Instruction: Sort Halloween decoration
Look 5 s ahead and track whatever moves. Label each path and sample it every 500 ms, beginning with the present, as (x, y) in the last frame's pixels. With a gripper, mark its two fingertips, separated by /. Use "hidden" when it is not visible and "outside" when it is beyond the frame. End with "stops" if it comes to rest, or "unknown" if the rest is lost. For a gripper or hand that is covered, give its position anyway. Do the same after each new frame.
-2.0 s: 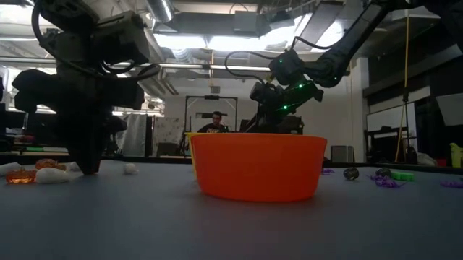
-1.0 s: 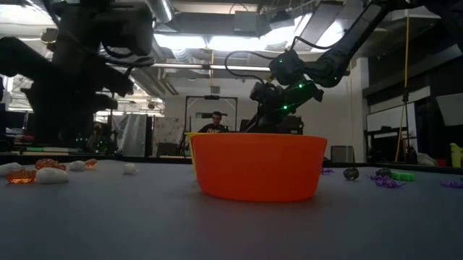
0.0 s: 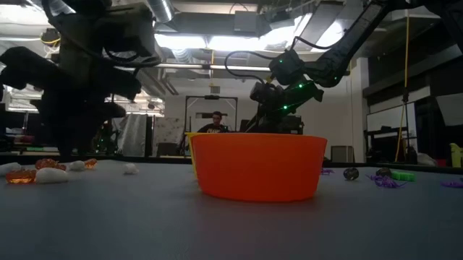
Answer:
translucent orange pumpkin: (46, 165) (46, 165) (49, 167) (49, 167) (49, 167) (49, 167) (49, 167) (97, 152) (170, 118) (228, 96) hidden
robot's left gripper: (79, 157)/(65, 155) (73, 157)/(58, 156) (52, 172)/(38, 172) (56, 172)/(42, 172) (58, 172)/(45, 172) (56, 172)/(48, 172) (59, 171)/(51, 171) (98, 154)/(93, 155) (168, 127)/(167, 126) (231, 101)/(230, 98) (233, 109)/(233, 104)
robot's right gripper: (246, 133)/(247, 127) (248, 138)/(249, 132) (249, 139)/(249, 132) (249, 139)/(250, 133) (249, 139)/(250, 133) (249, 139)/(250, 133) (249, 139)/(250, 133) (249, 139)/(250, 133) (253, 110)/(255, 104) (262, 105)/(265, 101) (258, 105)/(259, 101)

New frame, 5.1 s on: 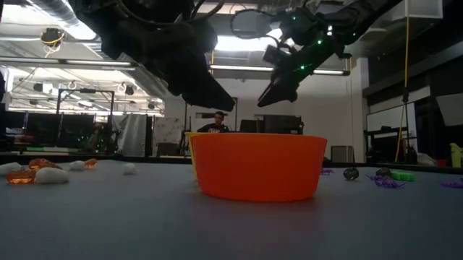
robot's left gripper: (234, 109)/(233, 104) (232, 101)/(232, 98) (215, 98)/(217, 95) stops
robot's right gripper: (259, 105)/(260, 100) (279, 84)/(280, 80) (303, 95)/(301, 96) (306, 123)/(303, 124) (312, 147)/(308, 146) (315, 165)/(311, 162) (318, 173)/(314, 169) (317, 173)/(313, 169) (317, 173)/(313, 169) (315, 172)/(314, 170) (314, 167)/(312, 166)

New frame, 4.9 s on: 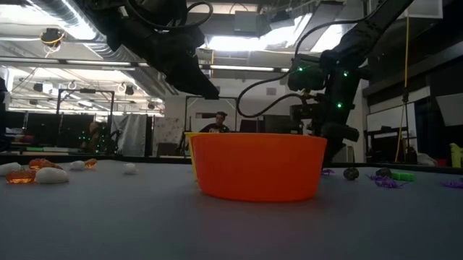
robot's left gripper: (216, 96)/(218, 94) (216, 96)/(218, 94) (216, 96)/(218, 94) (216, 96)/(218, 94) (216, 97)/(217, 94) (193, 105)/(190, 101) (159, 132)/(150, 129) (138, 158)/(125, 157) (137, 163)/(123, 165) stops
robot's right gripper: (315, 170)/(313, 168) (295, 132)/(294, 132) (268, 115)/(266, 118) (264, 117)/(262, 120) stops

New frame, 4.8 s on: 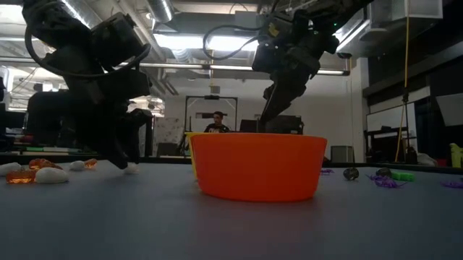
robot's left gripper: (139, 163)/(125, 166) (137, 174)/(123, 177) (138, 175)/(124, 179) (135, 176)/(126, 179) (133, 177)/(127, 178) (138, 173)/(133, 175) (144, 169)/(141, 170) (172, 148)/(170, 149) (217, 99)/(218, 99) (219, 91)/(221, 90) (218, 92)/(219, 92)
robot's right gripper: (266, 115)/(262, 122) (267, 115)/(262, 122) (267, 115)/(262, 122) (267, 115)/(262, 122) (267, 115)/(262, 122) (267, 115)/(262, 122) (267, 115)/(262, 122) (278, 100)/(274, 107) (297, 99)/(291, 102) (291, 103)/(289, 101) (285, 100)/(286, 100)

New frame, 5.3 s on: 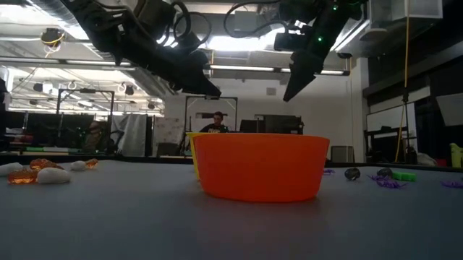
green plastic toy: (404, 176) (404, 176) (404, 176) (404, 176) (404, 176) (404, 176) (403, 176) (398, 176) (376, 155) (344, 121) (295, 89)
dark translucent bead: (385, 174) (385, 174) (385, 174) (385, 174) (385, 174) (385, 174) (383, 174) (379, 174) stops
robot's right gripper: (285, 101)/(286, 100) (285, 101)/(286, 100) (299, 103)/(299, 105) (363, 118)/(361, 121) (413, 149)/(418, 145) (404, 171)/(410, 168) (400, 184)/(408, 182) (403, 184)/(406, 183) (406, 182)/(408, 181) (388, 138)/(388, 138) (291, 90)/(291, 90)

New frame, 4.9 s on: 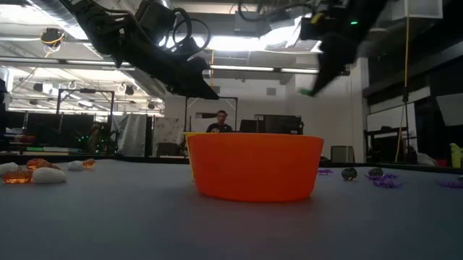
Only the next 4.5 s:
green plastic toy: (307, 92) (256, 84) (243, 110) (238, 120) (237, 118) hidden hidden hidden hidden hidden
robot's left gripper: (213, 97)/(217, 97) (213, 97)/(217, 97) (213, 97)/(217, 97) (213, 97)/(217, 97) (213, 97)/(217, 97) (213, 97)/(217, 97) (190, 92)/(195, 88) (126, 126)/(131, 124) (104, 132)/(111, 131) (91, 140)/(97, 137)
robot's right gripper: (310, 96)/(310, 96) (251, 86)/(251, 86) (240, 116)/(241, 115) (238, 122)/(239, 122) (238, 122)/(239, 122) (238, 123)/(243, 121) (249, 106)/(254, 105) (250, 101)/(254, 101) (246, 99)/(249, 100) (246, 100)/(249, 100)

